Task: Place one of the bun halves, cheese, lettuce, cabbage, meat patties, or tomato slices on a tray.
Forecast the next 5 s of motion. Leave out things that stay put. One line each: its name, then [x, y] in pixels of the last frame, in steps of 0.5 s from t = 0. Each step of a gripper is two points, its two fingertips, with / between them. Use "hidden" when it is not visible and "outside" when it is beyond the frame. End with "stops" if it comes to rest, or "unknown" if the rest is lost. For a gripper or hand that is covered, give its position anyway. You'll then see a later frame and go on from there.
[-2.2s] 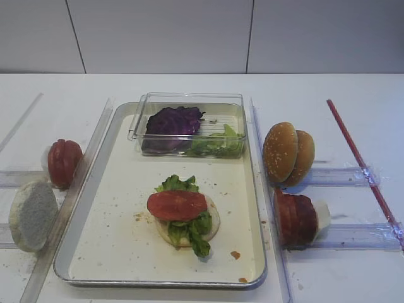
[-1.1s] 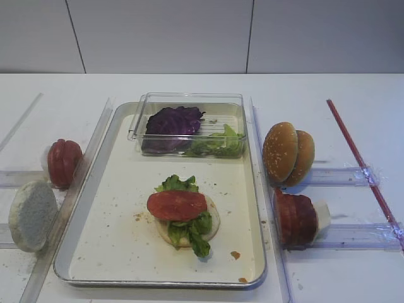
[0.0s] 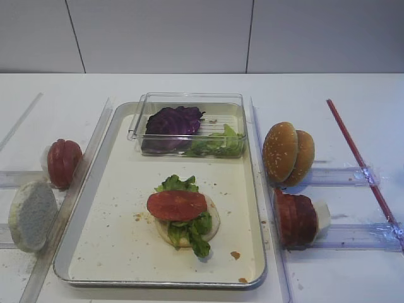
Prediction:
robot's right gripper: outside [351, 193]/[388, 199] [268, 191]/[303, 190] [255, 194]/[289, 192] [256, 203]/[288, 200] [250, 208]/[282, 205] [247, 216]/[278, 213] [255, 215]/[284, 211] [271, 216]/[287, 213] [276, 217]/[286, 215] [282, 211]/[293, 210]

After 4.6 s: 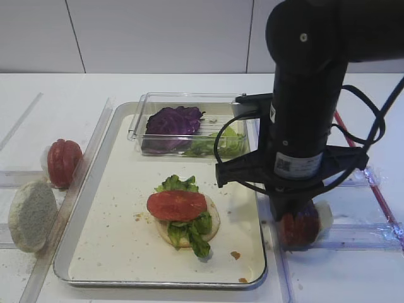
round pink meat slice: [287, 218] [288, 213] [286, 200] [253, 185] [207, 183] [172, 168] [166, 165] [168, 166] [176, 175] [177, 184] [179, 190]
robot's right gripper: [276, 216]/[286, 214] [282, 211]/[293, 209] [288, 189]/[299, 188] [249, 181]/[259, 181] [203, 175]/[213, 176] [172, 167]/[181, 170] [169, 147]/[176, 151] [179, 157]/[184, 163] [183, 174]/[188, 180] [183, 179]/[187, 185] [184, 184]/[189, 191]

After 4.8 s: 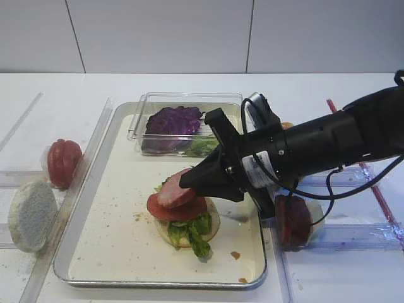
round pink meat slice: [179, 188] [179, 192] [180, 195] [181, 198] [182, 199] [181, 199] [180, 198] [184, 198] stops
robot's right gripper: [184, 181]/[188, 187] [185, 184]/[190, 192] [183, 185]/[193, 198] [181, 188]/[193, 203] [179, 188]/[195, 207] [180, 189]/[196, 208] [180, 184]/[196, 203] [186, 176]/[203, 195] [188, 164]/[206, 183] [206, 156]/[228, 171] [273, 139]/[303, 147]

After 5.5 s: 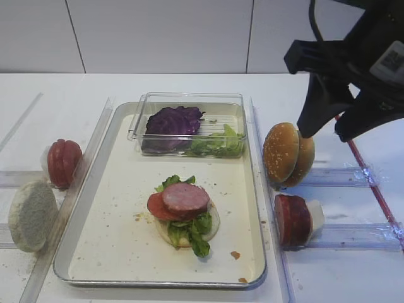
robot's right gripper: [303, 129]/[335, 132] [344, 121]/[376, 120] outside outside outside stops

